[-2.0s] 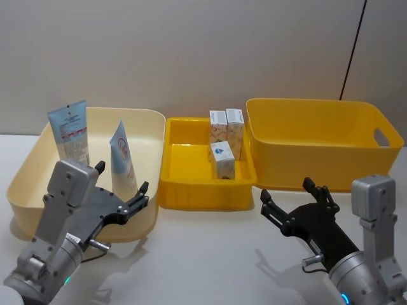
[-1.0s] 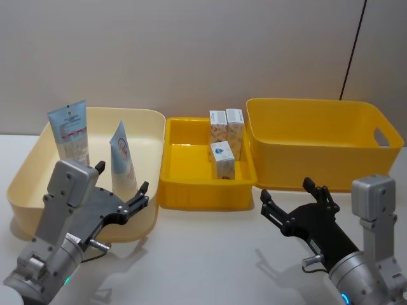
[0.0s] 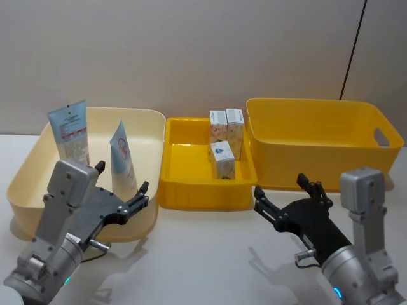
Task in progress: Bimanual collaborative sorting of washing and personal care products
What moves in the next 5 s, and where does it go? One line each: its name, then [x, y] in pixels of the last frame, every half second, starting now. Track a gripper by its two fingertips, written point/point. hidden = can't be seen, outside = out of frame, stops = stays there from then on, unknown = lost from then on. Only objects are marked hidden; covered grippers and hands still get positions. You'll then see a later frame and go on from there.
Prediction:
small carton with blue logo: [223, 166] [223, 166] [223, 166] [223, 166] [223, 166] [223, 166] [223, 166] [223, 166] [219, 167] [223, 155] [236, 118]
robot's right gripper: [259, 190]/[301, 178] [255, 180]/[297, 170] [251, 163]/[292, 154] [240, 148]/[280, 138] [225, 149]/[265, 137] [210, 156]/[249, 144] [204, 165]/[241, 154] [203, 165]/[234, 156] [210, 163]/[225, 159] [213, 156]/[228, 152] [223, 111]/[240, 107]

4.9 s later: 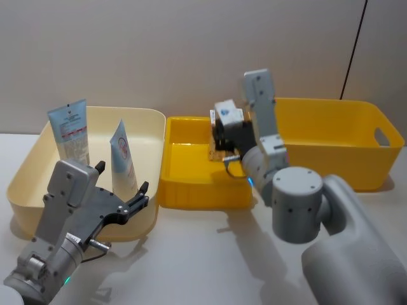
small carton with blue logo: [230, 132] [261, 65] [305, 37] [306, 65] [281, 124] hidden hidden hidden hidden hidden hidden
robot's left gripper: [103, 159]/[145, 180] [103, 159]/[145, 180] [103, 159]/[145, 180] [103, 159]/[145, 180] [103, 159]/[145, 180] [103, 159]/[145, 180] [99, 144]/[140, 166] [98, 139]/[139, 157] [100, 141]/[140, 155] [102, 144]/[141, 158] [106, 147]/[135, 158]
robot's right gripper: [220, 123]/[236, 119] [251, 53]/[268, 51] [295, 26]/[313, 24] [302, 49]/[319, 47] [281, 85]/[313, 81] [274, 99]/[310, 94] [273, 103]/[308, 98] stops

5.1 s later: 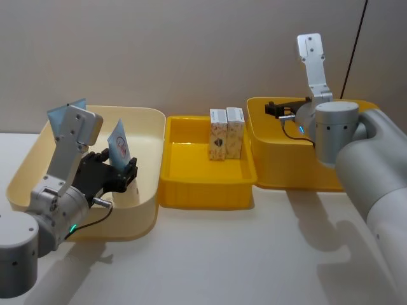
blue and white tube with red logo: [123, 166] [120, 165] [119, 165] [118, 165] [118, 165] [125, 140] [131, 121] [133, 110] [136, 99] [142, 88] [141, 87]
robot's left gripper: [108, 147]/[133, 157] [113, 151]/[125, 155] [114, 151]/[124, 155] [114, 151]/[124, 155] [113, 149]/[124, 154] [121, 118]/[132, 124] [130, 98]/[141, 104] [130, 90]/[142, 96] [133, 77]/[144, 83] [138, 67]/[149, 73] [138, 67]/[148, 72]
robot's right gripper: [273, 105]/[307, 100] [273, 105]/[307, 100] [273, 105]/[307, 100] [273, 105]/[307, 100] [273, 105]/[307, 100] [273, 105]/[307, 100] [273, 105]/[307, 100] [273, 105]/[307, 100] [267, 102]/[302, 96] [251, 103]/[284, 93] [232, 108]/[263, 94]

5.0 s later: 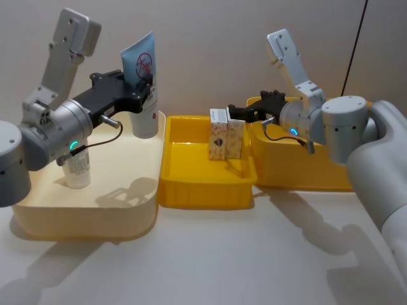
blue and white tube with red logo: [141, 87] [137, 84] [138, 86] [132, 88] [130, 90] [134, 93] [134, 97] [133, 98] [131, 99] stops
robot's left gripper: [138, 67]/[148, 72] [133, 64]/[144, 69] [134, 66]/[145, 71] [128, 68]/[138, 73] [126, 69]/[137, 74] [129, 73]/[140, 78] [131, 76]/[141, 81] [130, 78]/[140, 83] [127, 79]/[138, 83] stops
robot's right gripper: [232, 108]/[263, 94] [217, 110]/[246, 93] [203, 115]/[228, 94] [185, 122]/[205, 100] [163, 127]/[179, 104] [150, 125]/[167, 103] [141, 131]/[159, 107] [138, 129]/[157, 104] stops

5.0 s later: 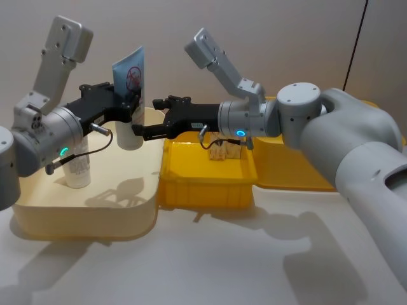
blue and white tube with red logo: [129, 100] [128, 98] [129, 96] [139, 94] [149, 96] [152, 97] [152, 98] [152, 98] [152, 98] [153, 97] [160, 93]
robot's left gripper: [126, 80]/[137, 85] [124, 78]/[135, 83] [126, 76]/[136, 80] [135, 73]/[145, 78] [145, 76]/[156, 81] [149, 77]/[159, 82] [149, 78]/[160, 83] [150, 78]/[160, 83] [150, 78]/[161, 83] [146, 75]/[167, 84] [138, 72]/[174, 89]
robot's right gripper: [135, 129]/[155, 104] [135, 129]/[155, 104] [135, 129]/[155, 104] [135, 129]/[155, 104] [135, 129]/[155, 104] [137, 126]/[152, 107] [138, 124]/[150, 109] [139, 123]/[150, 109] [139, 123]/[150, 109] [139, 124]/[150, 110] [143, 119]/[154, 105]

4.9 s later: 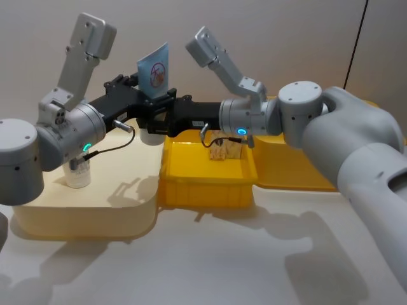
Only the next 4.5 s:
blue and white tube with red logo: [153, 96] [185, 83] [222, 72] [253, 63] [285, 57] [318, 53] [346, 52] [359, 52] [363, 52] [367, 52]
robot's right gripper: [140, 121]/[151, 107] [170, 109]/[182, 95] [210, 97]/[223, 84] [242, 84]/[257, 73] [272, 76]/[290, 66] [306, 71]/[326, 63] [341, 68]/[363, 63] [357, 67]/[379, 63] [362, 67]/[384, 63] [363, 67]/[385, 63]

